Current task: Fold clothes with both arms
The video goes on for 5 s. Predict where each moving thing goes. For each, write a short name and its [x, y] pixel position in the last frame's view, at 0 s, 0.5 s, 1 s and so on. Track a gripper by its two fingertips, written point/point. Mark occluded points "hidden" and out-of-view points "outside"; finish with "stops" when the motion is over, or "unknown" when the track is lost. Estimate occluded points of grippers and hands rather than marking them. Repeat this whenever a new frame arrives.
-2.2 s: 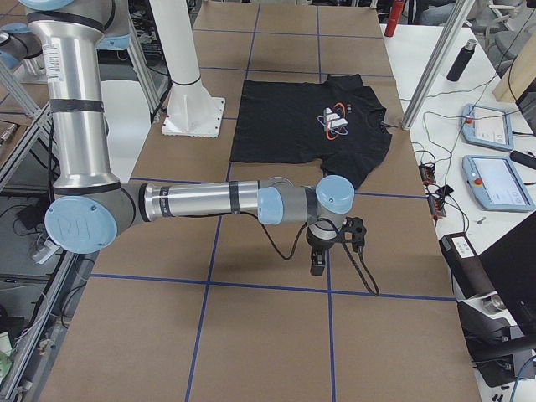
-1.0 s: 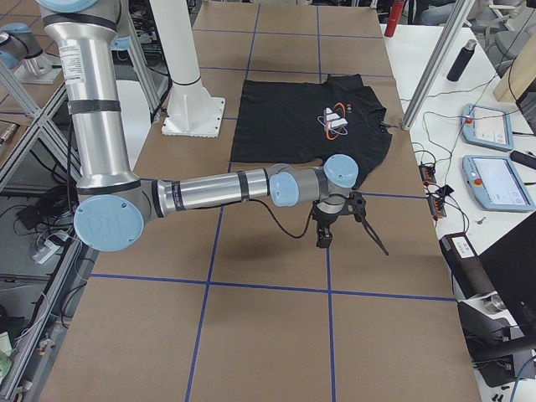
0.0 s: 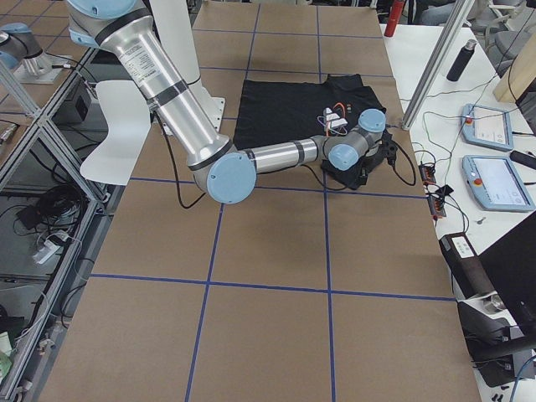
robot's left gripper: outside/[306, 1] outside/[306, 1] outside/[307, 1] outside/[307, 0] outside/[307, 0] outside/[307, 1] outside/[306, 1] outside/[306, 1] outside/[309, 1] [324, 10]/[320, 15] [336, 25]/[333, 30]
robot's right gripper: [359, 166]/[359, 185] [368, 168]/[367, 185] [365, 173]/[363, 190] [361, 178]/[360, 194] [358, 179]/[357, 195] [357, 180]/[355, 194] [356, 181]/[355, 193] [355, 185]/[355, 185] [355, 169]/[355, 169] [354, 163]/[354, 164] [351, 147]/[351, 147]

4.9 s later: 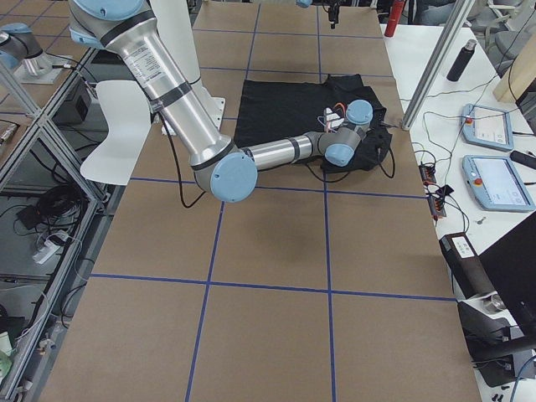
robot's left gripper: [335, 24]/[332, 29] [338, 25]/[335, 30] [339, 26]/[336, 31] [343, 33]/[341, 38] [349, 44]/[347, 49] [354, 58]/[351, 64] [356, 68]/[352, 73] [356, 71]/[353, 75] stops
robot's right gripper: [352, 150]/[352, 150] [351, 131]/[351, 131] [354, 128]/[354, 129] [354, 127]/[352, 134] [354, 112]/[349, 128] [347, 117]/[342, 135] [345, 122]/[340, 140] stops

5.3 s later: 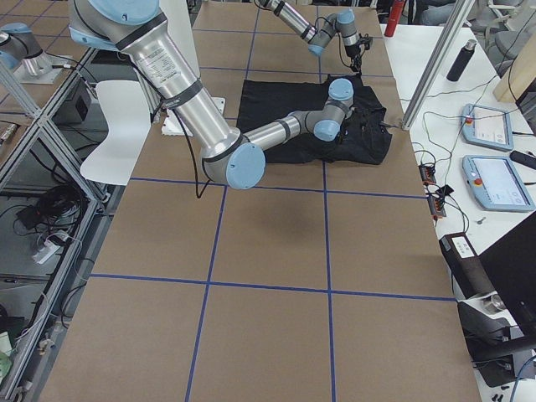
robot's left gripper: [359, 75]/[357, 77] [362, 69]/[362, 69] [359, 64]/[359, 64] [356, 61]/[356, 61] [351, 72]/[351, 72] [354, 89]/[354, 89] [360, 91]/[360, 91] [364, 91]/[364, 91] [364, 86]/[365, 90] [342, 74]/[342, 78] [318, 65]/[317, 66]
robot's right gripper: [346, 124]/[341, 142] [346, 125]/[341, 143] [345, 125]/[340, 143] [345, 126]/[340, 144] [345, 126]/[340, 144] [345, 128]/[340, 146] [345, 129]/[340, 147] [345, 130]/[340, 148] [345, 128]/[340, 146] [334, 131]/[326, 148] [296, 131]/[285, 146]

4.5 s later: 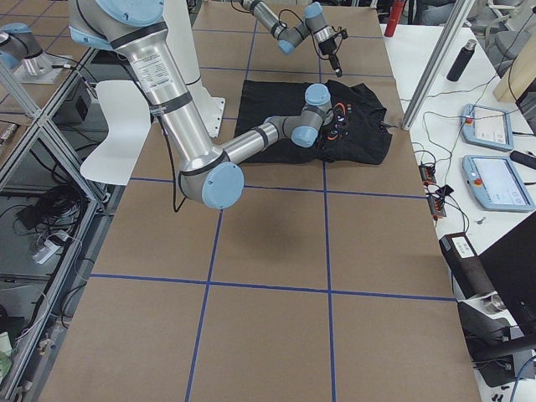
robot's left gripper: [340, 74]/[340, 77] [317, 65]/[316, 65] [310, 61]/[308, 61] [310, 62]/[309, 62] [312, 61]/[311, 61] stops
robot's right gripper: [333, 131]/[324, 148] [294, 131]/[283, 145] [258, 138]/[247, 151] [242, 141]/[230, 154] [237, 146]/[226, 158] [238, 149]/[228, 160] [239, 152]/[230, 162] [238, 156]/[232, 162] [236, 157]/[232, 161] stops

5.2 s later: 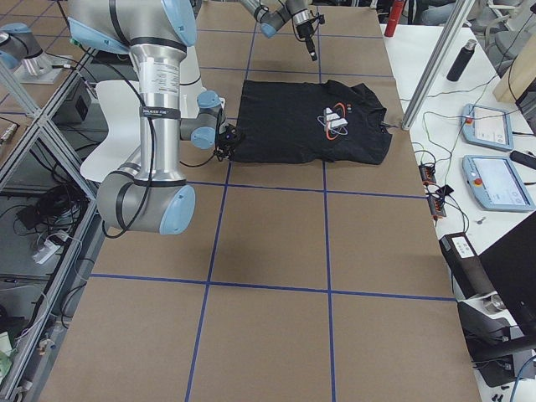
robot's left gripper: [315, 60]/[314, 61] [316, 60]/[315, 61] [316, 60]/[315, 61] [316, 60]/[316, 61] [316, 60]/[315, 61] [308, 64]/[308, 65] [285, 65]/[285, 67] [267, 62]/[268, 64] [248, 74]/[251, 77] [242, 80]/[245, 84] [242, 80]/[245, 84]
robot's right gripper: [233, 156]/[229, 160] [233, 157]/[230, 159] [233, 156]/[231, 159] [234, 157]/[231, 160] [233, 157]/[233, 158] [232, 151]/[231, 151] stops

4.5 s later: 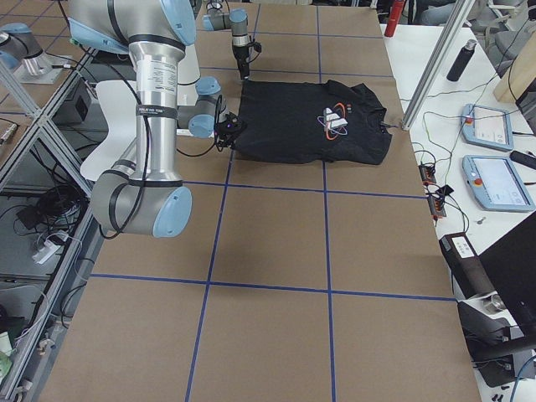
black printed T-shirt: [310, 123] [310, 123] [310, 123] [306, 122] [300, 120] [303, 120] [312, 121] [320, 122] [326, 122] [331, 122] [333, 122]
robot's left gripper: [242, 80]/[245, 84] [242, 80]/[245, 84] [244, 81]/[246, 83] [245, 78]/[245, 78] [241, 67]/[242, 67] [241, 54]/[241, 54] [265, 58]/[265, 58] [297, 58]/[297, 58] [315, 62]/[315, 62] [337, 61]/[337, 61] [343, 62]/[343, 62]
robot's right gripper: [233, 148]/[233, 149] [233, 148]/[233, 149] [234, 148]/[234, 149] [236, 148]/[235, 149] [231, 141]/[230, 142] [224, 134]/[224, 134] [246, 133]/[246, 134] [292, 132]/[291, 132] [322, 139]/[322, 140] [345, 148]/[345, 148] [353, 153]/[353, 154]

